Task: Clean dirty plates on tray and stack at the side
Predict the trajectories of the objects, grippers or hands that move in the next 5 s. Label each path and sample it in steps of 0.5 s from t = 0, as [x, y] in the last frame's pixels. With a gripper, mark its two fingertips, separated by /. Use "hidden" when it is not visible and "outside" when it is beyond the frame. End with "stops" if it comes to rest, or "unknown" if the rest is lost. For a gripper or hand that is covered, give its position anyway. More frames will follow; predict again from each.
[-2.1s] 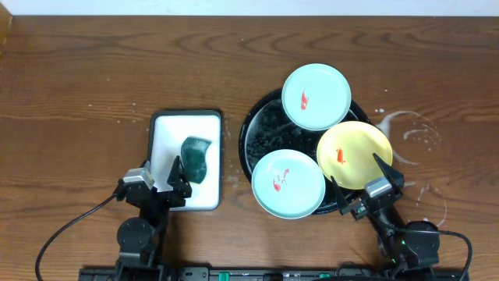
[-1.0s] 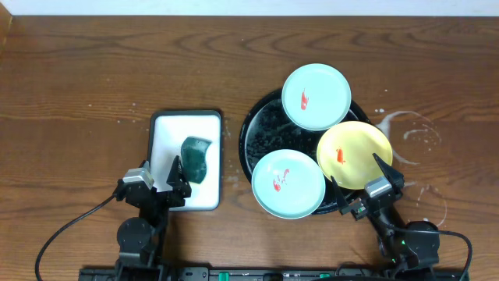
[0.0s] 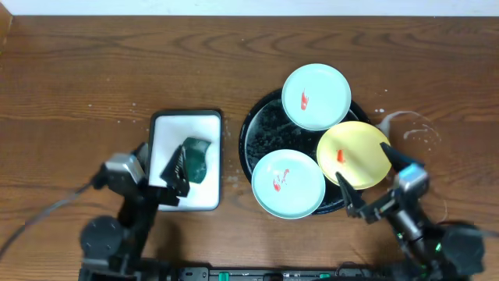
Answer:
green and yellow sponge: [195, 159] [193, 160] [194, 160] [196, 161] [196, 164] [196, 164] [189, 165] [189, 165] [191, 165] [189, 169] [190, 170]
robot's left gripper: [147, 144]/[181, 146] [160, 141]/[193, 136] [174, 155]/[202, 149] [196, 158]/[198, 157] [182, 151]/[200, 150] [190, 166]/[200, 166] [181, 166]/[187, 165] [166, 162]/[190, 158] [189, 167]/[191, 167] [175, 163]/[197, 159] [181, 156]/[204, 154]
robot's right gripper: [338, 172]/[379, 146] [323, 138]/[357, 124] [310, 144]/[338, 135] stops

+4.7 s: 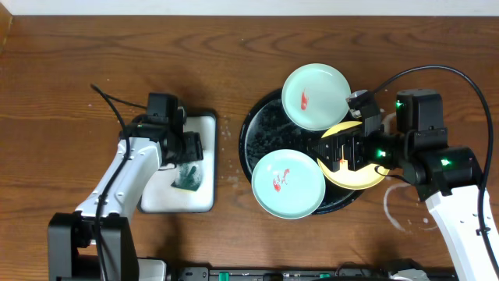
green and yellow sponge: [189, 170] [191, 171] [189, 173] [187, 176] [188, 173] [191, 166] [190, 161] [189, 155] [187, 150] [210, 155] [237, 160]
robot's left gripper: [175, 152]/[199, 149] [190, 157]/[198, 157] [180, 152]/[202, 152] [177, 169]/[200, 168] [190, 176]/[192, 176] [178, 162]/[200, 160] [183, 163]/[199, 161] [190, 166]/[192, 166] [180, 148]/[183, 148] [212, 153]/[214, 153] [234, 157]/[236, 157]
robot's right gripper: [309, 145]/[337, 136] [309, 145]/[337, 136] [309, 146]/[337, 136] [309, 146]/[337, 136] [309, 146]/[337, 136] [309, 146]/[337, 136] [309, 146]/[337, 136] [311, 146]/[339, 137] [334, 165]/[354, 166] [316, 185]/[325, 185] [320, 173]/[320, 173]

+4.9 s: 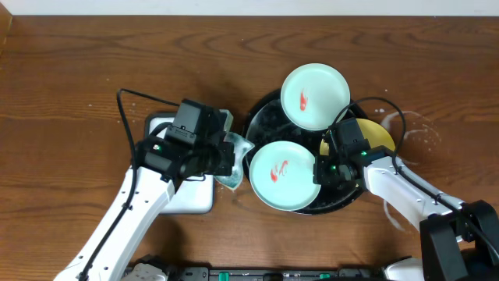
green and yellow sponge: [234, 161] [257, 155] [289, 158] [283, 157] [286, 154] [282, 157] [279, 159] [282, 156] [297, 161] [293, 162] [279, 156]
mint green plate: [285, 176] [294, 164] [296, 162] stops
yellow plate: [358, 151] [365, 142] [366, 141] [366, 143] [367, 145] [368, 144] [369, 144] [369, 146] [369, 144] [370, 145] [370, 148]
robot's left gripper: [231, 158]/[233, 158] [255, 152]/[257, 152] [291, 157]/[293, 156] [273, 157]/[275, 157] [293, 149]/[295, 149] [310, 151]/[312, 151] [279, 161]/[281, 161] [274, 153]/[276, 152] [300, 159]/[302, 158] [291, 172]/[293, 172] [276, 154]/[278, 153]
robot's right gripper: [319, 174]/[319, 174] [329, 162]/[329, 162] stops

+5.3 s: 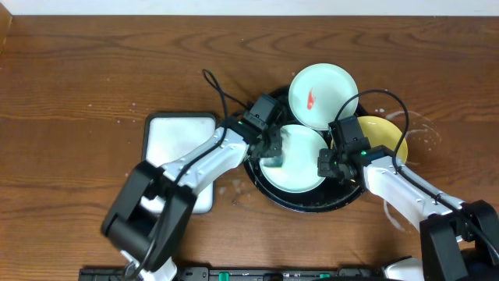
green and yellow sponge: [272, 148] [246, 140] [179, 162] [181, 171] stops
mint green plate: [294, 158] [295, 159] [295, 159] [308, 150] [312, 141] [312, 139] [312, 138] [311, 138] [305, 135] stops
robot's left gripper: [267, 144]/[269, 144] [238, 132]/[240, 132] [175, 160]/[177, 159] [172, 166]/[180, 163] [169, 167]/[183, 162] [164, 170]/[188, 162] stops
robot's right gripper: [328, 164]/[328, 164] [329, 163]/[329, 163] [329, 163]/[329, 163] [344, 141]/[344, 141] [341, 133]/[341, 133] [329, 133]/[329, 133] [329, 131]/[329, 131] [327, 129]/[327, 129] [321, 126]/[321, 126] stops

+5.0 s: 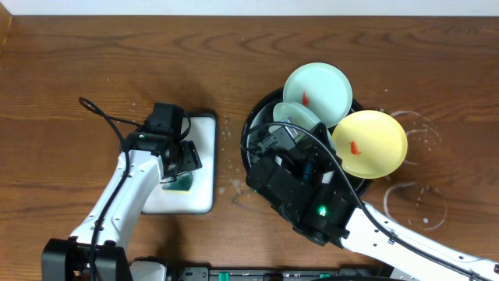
mint green plate: [305, 135] [304, 135] [305, 134] [309, 133] [313, 142] [403, 115] [424, 135] [441, 151] stops
robot's right gripper: [321, 126]/[321, 126] [321, 126]/[321, 126] [328, 126]/[328, 126] [328, 129]/[328, 129] [348, 133]/[348, 133] [447, 135]/[447, 135] [485, 167]/[485, 167] [460, 139]/[471, 156] [402, 141]/[420, 150] [408, 157]/[408, 157] [395, 150]/[416, 159]

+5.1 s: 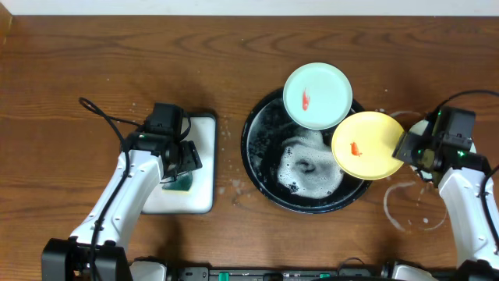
green and yellow sponge: [179, 173] [179, 173] [179, 173] [179, 173] [179, 173] [179, 173] [179, 173] [178, 172] [185, 165] [232, 145] [299, 153]
yellow plate: [370, 145] [370, 145] [357, 148] [321, 167] [315, 165] [315, 164] [311, 161] stops
robot's left gripper: [161, 171]/[190, 161] [161, 171]/[190, 161] [161, 171]/[191, 161] [162, 168]/[191, 157] [163, 173]/[192, 161] [160, 172]/[189, 162] [162, 169]/[188, 160] [175, 167]/[183, 165] [175, 174]/[177, 173] [241, 133]/[243, 133] [303, 160]/[306, 160]
robot's right gripper: [399, 143]/[420, 153] [402, 151]/[404, 152] [391, 155]/[391, 155] [354, 169]/[354, 169] [347, 162]/[356, 162] [342, 153]/[349, 152] [342, 159]/[342, 159] stops

